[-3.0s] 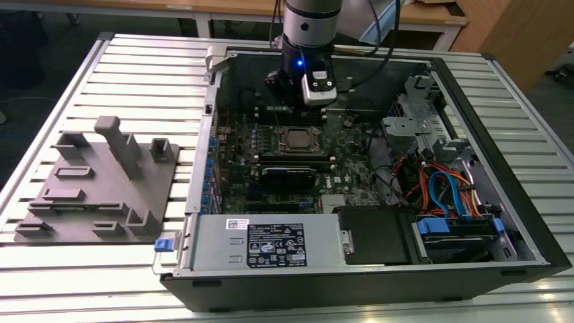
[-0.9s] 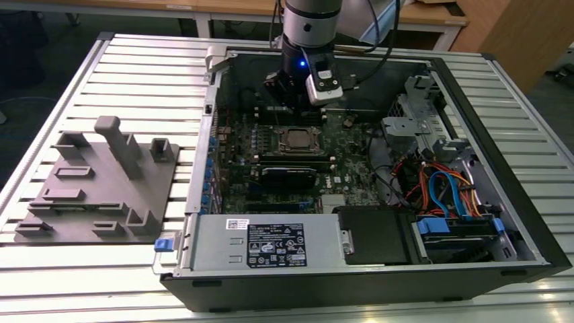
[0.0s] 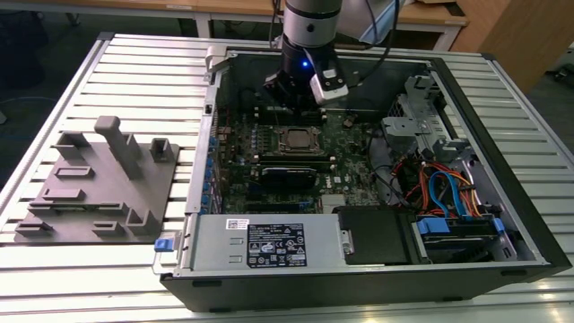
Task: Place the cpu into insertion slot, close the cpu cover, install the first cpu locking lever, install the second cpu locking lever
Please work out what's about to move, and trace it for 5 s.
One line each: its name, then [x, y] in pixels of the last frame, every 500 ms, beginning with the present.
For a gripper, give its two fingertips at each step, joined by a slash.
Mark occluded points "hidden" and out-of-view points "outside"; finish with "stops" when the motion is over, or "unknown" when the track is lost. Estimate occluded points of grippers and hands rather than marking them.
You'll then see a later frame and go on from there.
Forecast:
gripper: [295, 128]/[294, 128] [292, 128]/[292, 128] [289, 125]/[289, 125] [286, 125]/[286, 125] [283, 125]/[283, 125] [283, 125]/[283, 125] [283, 125]/[283, 125] [283, 125]/[283, 125] [280, 125]/[279, 125] [276, 125]/[276, 125] [273, 125]/[273, 125]

